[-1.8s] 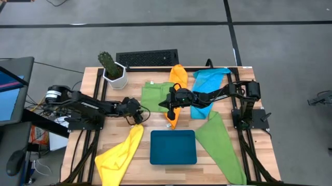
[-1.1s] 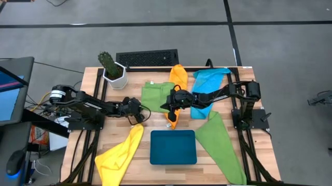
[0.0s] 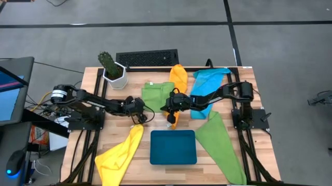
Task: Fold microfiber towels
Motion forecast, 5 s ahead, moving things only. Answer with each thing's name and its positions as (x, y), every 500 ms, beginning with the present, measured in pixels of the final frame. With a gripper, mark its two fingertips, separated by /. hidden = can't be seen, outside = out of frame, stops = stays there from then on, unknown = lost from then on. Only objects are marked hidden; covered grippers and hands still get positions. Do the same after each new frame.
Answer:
small folded green towel: (157, 97) (157, 97) (159, 97) (161, 97) (162, 97) (162, 97) (162, 97) (163, 98) stops
robot's left gripper: (144, 109)/(144, 109) (149, 107)/(149, 107) (160, 111)/(160, 111) (164, 113)/(164, 113) (164, 112)/(164, 112) (160, 109)/(160, 109) (162, 111)/(162, 111) (164, 113)/(164, 113) (165, 113)/(165, 113) stops
robot's right gripper: (161, 110)/(161, 109) (162, 113)/(162, 112) (162, 112)/(162, 112) (163, 112)/(163, 111) (166, 111)/(166, 109) (165, 113)/(165, 111) (164, 114)/(164, 112) (168, 108)/(169, 106) (171, 108)/(171, 106) (170, 108)/(170, 107) (168, 113)/(168, 111)

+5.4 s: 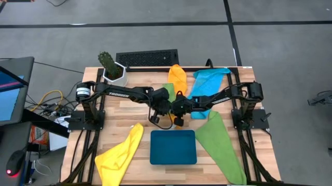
robot's left gripper: (167, 114)/(167, 114) (169, 114)/(169, 115) (171, 115)/(171, 115) (172, 111)/(172, 111) (175, 110)/(175, 110) (177, 114)/(177, 114) (178, 108)/(176, 113) (164, 100)/(162, 105) (151, 100)/(151, 104) (153, 102)/(153, 106) (156, 101)/(156, 101)
robot's right gripper: (171, 113)/(171, 111) (174, 110)/(174, 108) (175, 112)/(175, 110) (175, 111)/(175, 110) (187, 95)/(187, 93) (185, 102)/(185, 100) (184, 104)/(185, 102) (183, 106)/(183, 104) stops

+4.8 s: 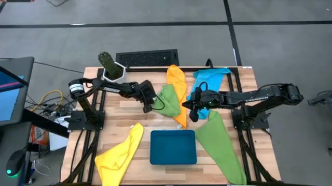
robot's left gripper: (153, 102)/(153, 104) (160, 96)/(160, 96) (166, 88)/(166, 88) (170, 83)/(170, 83) (170, 88)/(171, 91) (165, 93)/(166, 99) (164, 102)/(165, 108) (161, 97)/(163, 103) (160, 99)/(162, 106) (160, 102)/(162, 109) (163, 106)/(165, 112)
robot's right gripper: (182, 105)/(182, 104) (182, 105)/(182, 104) (183, 106)/(183, 104) (183, 106)/(184, 104) (181, 111)/(182, 107) (182, 111)/(184, 107) (183, 110)/(185, 107) (181, 112)/(182, 110) (177, 109)/(178, 109) stops

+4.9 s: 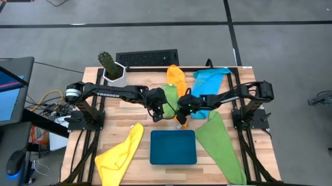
robot's left gripper: (162, 106)/(164, 113) (167, 108)/(169, 114) (168, 111)/(169, 116) (170, 113)/(170, 117) (169, 112)/(170, 116) (169, 112)/(170, 116) (171, 114)/(172, 118) stops
robot's right gripper: (175, 113)/(175, 113) (178, 112)/(178, 111) (179, 106)/(182, 102) (178, 102)/(180, 99) (177, 97)/(177, 97) (177, 98)/(179, 95) (175, 90)/(178, 86) (172, 91)/(175, 88) (170, 87)/(170, 87) (173, 89)/(176, 87) (173, 90)/(173, 89)

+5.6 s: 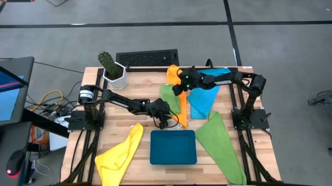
robot's left gripper: (170, 114)/(171, 118) (170, 114)/(171, 118) (170, 114)/(171, 118) (167, 106)/(169, 110) (164, 107)/(165, 111) (168, 106)/(169, 110) (168, 110)/(169, 114) (166, 110)/(167, 113) (165, 109)/(165, 116) (170, 109)/(168, 116) (170, 104)/(170, 111)
robot's right gripper: (172, 89)/(176, 87) (171, 92)/(173, 91) (174, 86)/(174, 85) (175, 84)/(177, 81) (175, 111)/(174, 107) (175, 106)/(175, 104) (179, 108)/(180, 106) (179, 106)/(179, 104) (179, 103)/(180, 101) stops

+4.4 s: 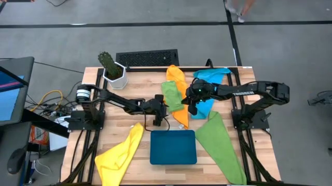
robot's left gripper: (169, 107)/(168, 115) (170, 104)/(170, 111) (171, 106)/(170, 110) (169, 104)/(169, 104) (168, 103)/(168, 103) (170, 100)/(170, 100) (170, 98)/(170, 98) (171, 98)/(171, 98) (169, 94)/(169, 101) (175, 96)/(172, 104) (175, 96)/(171, 103)
robot's right gripper: (181, 103)/(182, 102) (182, 104)/(182, 102) (182, 104)/(182, 102) (178, 106)/(178, 103) (174, 106)/(175, 98) (173, 105)/(175, 96) (174, 104)/(176, 96) (176, 102)/(176, 101) stops

